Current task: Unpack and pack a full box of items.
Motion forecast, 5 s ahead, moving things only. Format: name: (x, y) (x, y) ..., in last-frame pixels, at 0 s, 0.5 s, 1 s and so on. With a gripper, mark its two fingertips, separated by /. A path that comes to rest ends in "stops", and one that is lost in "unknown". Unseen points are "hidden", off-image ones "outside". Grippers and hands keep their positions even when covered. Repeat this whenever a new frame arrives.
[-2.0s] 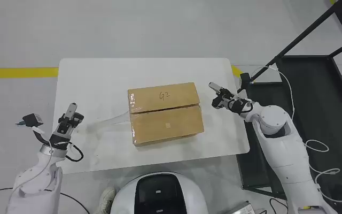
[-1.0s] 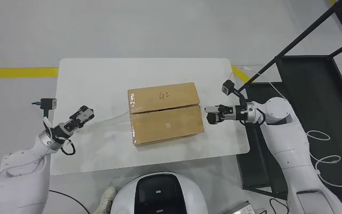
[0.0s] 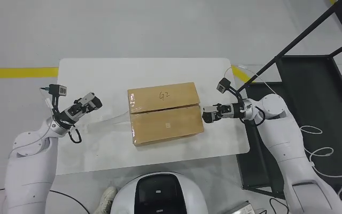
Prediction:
cardboard box: (165, 114) (165, 114) (165, 114) (164, 115) (162, 116) (162, 119) (162, 123) (162, 125) (161, 121) (164, 124) (164, 124)
robot's left gripper: (101, 98)/(92, 95) (101, 98)/(92, 95) (101, 98)/(92, 95) (101, 98)/(92, 95) (101, 98)/(92, 95) (101, 98)/(92, 95) (101, 98)/(92, 95) (101, 98)/(92, 95) (101, 98)/(92, 95) (104, 98)/(95, 96) (127, 109)/(114, 105)
robot's right gripper: (205, 108)/(202, 116) (202, 102)/(199, 111) (205, 97)/(201, 106) (199, 103)/(196, 112) (206, 104)/(196, 116) (201, 125)/(192, 131) (193, 157)/(191, 153) (186, 161)/(189, 154) (185, 145)/(191, 142) (203, 131)/(196, 136) (222, 111)/(204, 123)

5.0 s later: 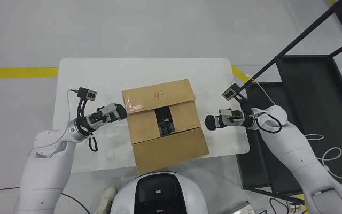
cardboard box: (164, 124) (164, 124) (164, 124) (163, 122) (162, 114) stops
robot's left gripper: (127, 109)/(114, 105) (127, 108)/(114, 105) (140, 118)/(135, 112) (130, 96)/(119, 88) (132, 77)/(120, 59) (124, 79)/(122, 60) (118, 85)/(119, 70) (103, 97)/(89, 87) (110, 127)/(101, 121) (108, 122)/(93, 117) (99, 115)/(79, 111)
robot's right gripper: (222, 111)/(204, 123) (222, 111)/(204, 123) (222, 111)/(204, 123) (222, 111)/(204, 123) (222, 111)/(204, 123) (222, 111)/(204, 123) (222, 111)/(204, 123) (192, 119)/(188, 127) (159, 127)/(169, 129) (157, 125)/(167, 128) (147, 134)/(154, 137)

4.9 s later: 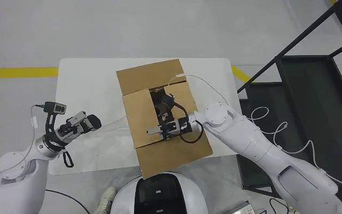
robot's left gripper: (101, 118)/(83, 113) (93, 112)/(68, 111) (93, 114)/(68, 114) (104, 117)/(95, 106) (114, 112)/(109, 101) (119, 104)/(113, 91) (126, 96)/(120, 80) (129, 87)/(123, 71) (142, 92)/(142, 83) (160, 93)/(168, 83) (160, 93)/(168, 83)
robot's right gripper: (148, 131)/(158, 134) (132, 145)/(136, 147) (110, 159)/(124, 156) (129, 138)/(134, 138) (180, 100)/(178, 108) (196, 89)/(197, 98) (201, 94)/(201, 103) (207, 96)/(205, 105) (212, 101)/(207, 109) (216, 102)/(210, 110) (216, 102)/(210, 110)

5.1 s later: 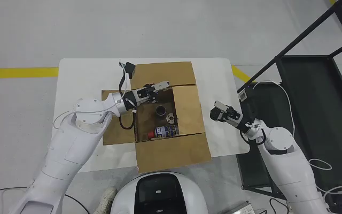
short metal pipe: (160, 111) (160, 111) (160, 111) (161, 111) (162, 111) (162, 111) (162, 110) (162, 110) (161, 109) (157, 109) (154, 108)
spray can with red cap: (165, 132) (165, 132) (165, 132) (167, 131) (169, 131) (169, 130) (170, 130) (170, 129) (171, 128) (166, 128) (162, 128)
round metal flange: (172, 118) (172, 118) (172, 118) (172, 118) (173, 118) (173, 117) (173, 117) (173, 116) (173, 115) (168, 115) (165, 115)
robot's left gripper: (160, 93)/(168, 83) (169, 84)/(188, 75) (175, 97)/(194, 87) (175, 96)/(193, 86) (190, 87)/(206, 78) (203, 91)/(221, 82) (200, 92)/(216, 84) (187, 93)/(202, 91) (162, 88)/(177, 84) (138, 81)/(149, 73) (124, 83)/(132, 74)
robot's right gripper: (216, 102)/(210, 110) (216, 102)/(210, 110) (216, 102)/(210, 110) (208, 107)/(204, 114) (202, 137)/(197, 137) (195, 135)/(193, 140) (214, 113)/(203, 122) (225, 92)/(220, 102) (207, 96)/(215, 106) (196, 106)/(204, 114) (183, 106)/(193, 113)

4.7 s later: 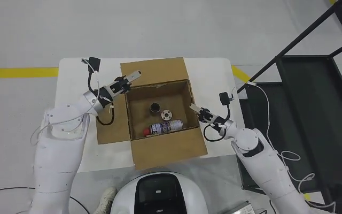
short metal pipe: (155, 109) (153, 108) (151, 108) (150, 108) (150, 108) (150, 108) (150, 108) (150, 108) (154, 108) (160, 108) (167, 108)
robot's left gripper: (130, 81)/(140, 73) (123, 85)/(127, 75) (121, 98)/(126, 93) (116, 106)/(116, 105) (112, 107)/(110, 107) (112, 107)/(110, 107) (110, 104)/(106, 102) (101, 104)/(93, 100) stops
robot's right gripper: (190, 105)/(199, 113) (187, 102)/(197, 109) (174, 108)/(190, 100) (153, 118)/(175, 102) (153, 117)/(175, 102) (143, 115)/(167, 99) (142, 117)/(165, 100) (138, 118)/(160, 100) (140, 112)/(154, 102) (140, 108)/(147, 103) (157, 105)/(165, 100)

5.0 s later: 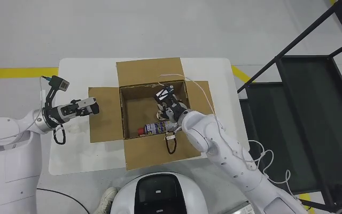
short metal pipe: (167, 108) (171, 107) (178, 105) (198, 102) (217, 99) (224, 98) stops
robot's right gripper: (157, 105)/(165, 100) (163, 104)/(171, 98) (171, 100)/(179, 95) (215, 88)/(223, 86) (222, 93)/(230, 93) (219, 92)/(227, 93) (215, 89)/(236, 91) (206, 80)/(233, 77) (165, 108)/(189, 88) stops

